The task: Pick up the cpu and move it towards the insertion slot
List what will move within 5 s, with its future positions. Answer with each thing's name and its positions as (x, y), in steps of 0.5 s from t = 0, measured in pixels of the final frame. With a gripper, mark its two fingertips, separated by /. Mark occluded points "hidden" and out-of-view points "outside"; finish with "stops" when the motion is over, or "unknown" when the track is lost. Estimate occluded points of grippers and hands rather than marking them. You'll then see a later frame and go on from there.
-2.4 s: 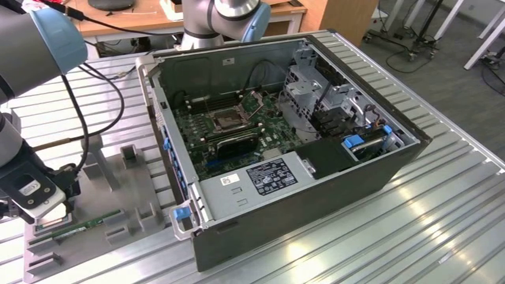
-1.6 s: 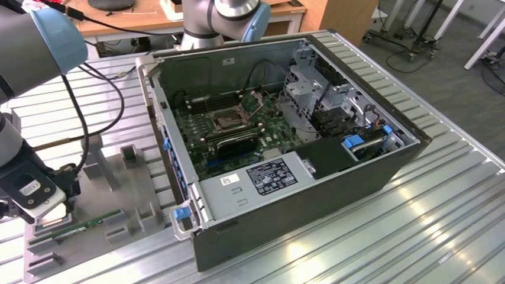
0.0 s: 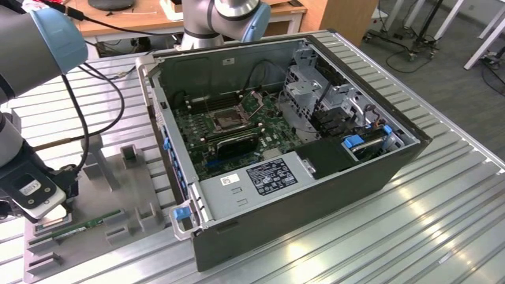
square silver CPU chip: (52, 215) (51, 214) (50, 213) (49, 211) (47, 210) (44, 206) (40, 202) (37, 199) (36, 198) (35, 197) (31, 193)
black two-finger gripper: (33, 221)/(69, 209) (32, 220)/(68, 208) (31, 218)/(67, 206) (30, 217)/(66, 205) (29, 215)/(65, 204) (25, 212)/(61, 200) (21, 209)/(58, 197) (18, 206)/(55, 194) (17, 205)/(54, 193) (16, 204)/(53, 192) (12, 201)/(50, 189)

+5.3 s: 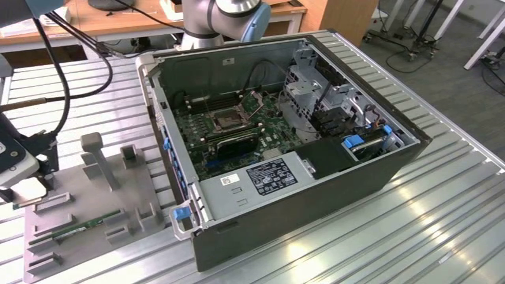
square silver CPU chip: (28, 191) (27, 190) (26, 189) (26, 189) (24, 188) (22, 186) (19, 183) (16, 179) (12, 176) (8, 171) (3, 165)
black two-finger gripper: (9, 199)/(48, 186) (8, 198)/(47, 185) (7, 197)/(46, 185) (7, 197)/(45, 184) (6, 196)/(44, 183) (4, 194)/(43, 181) (2, 190)/(40, 178) (2, 187)/(37, 174) (1, 183)/(34, 171) (0, 179)/(30, 167) (0, 172)/(24, 160)

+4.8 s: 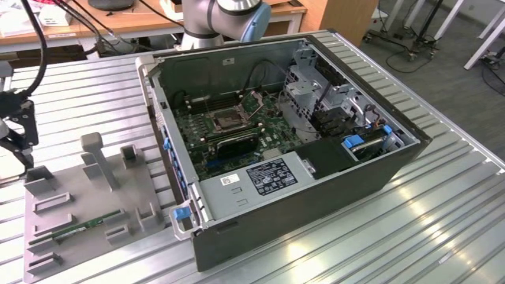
square silver CPU chip: (4, 167) (1, 160) hidden hidden hidden hidden hidden hidden hidden hidden (0, 142)
black two-finger gripper: (0, 175)/(27, 163) (0, 168)/(21, 156) (0, 162)/(15, 150) (0, 156)/(10, 145) (0, 155)/(9, 144) (0, 154)/(9, 143) (0, 153)/(8, 142) (0, 152)/(7, 141) (0, 151)/(9, 140) stops

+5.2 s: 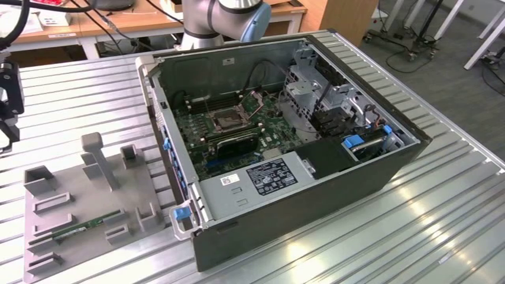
square silver CPU chip: (0, 142) (0, 140) (1, 139) (4, 138) (7, 137) (11, 137) (14, 136) (18, 135) (20, 135) (23, 134) (25, 134)
black two-finger gripper: (0, 150)/(14, 139) (0, 149)/(18, 138) (0, 148)/(22, 137) (0, 147)/(27, 136) (0, 146)/(30, 135) (0, 145)/(34, 134) (0, 144)/(38, 133) (0, 143)/(41, 132) (1, 142)/(44, 132) (2, 142)/(46, 131) (3, 141)/(49, 131)

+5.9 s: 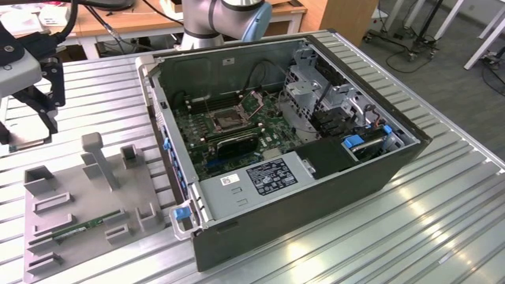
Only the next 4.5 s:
square silver CPU chip: (29, 133) (31, 132) (32, 132) (34, 132) (35, 131) (37, 131) (39, 131) (40, 130) stops
black two-finger gripper: (6, 140)/(53, 130) (7, 140)/(54, 130) (9, 140)/(55, 129) (10, 140)/(57, 129) (11, 139)/(58, 129) (13, 139)/(60, 129) (15, 139)/(61, 128) (17, 138)/(63, 128) stops

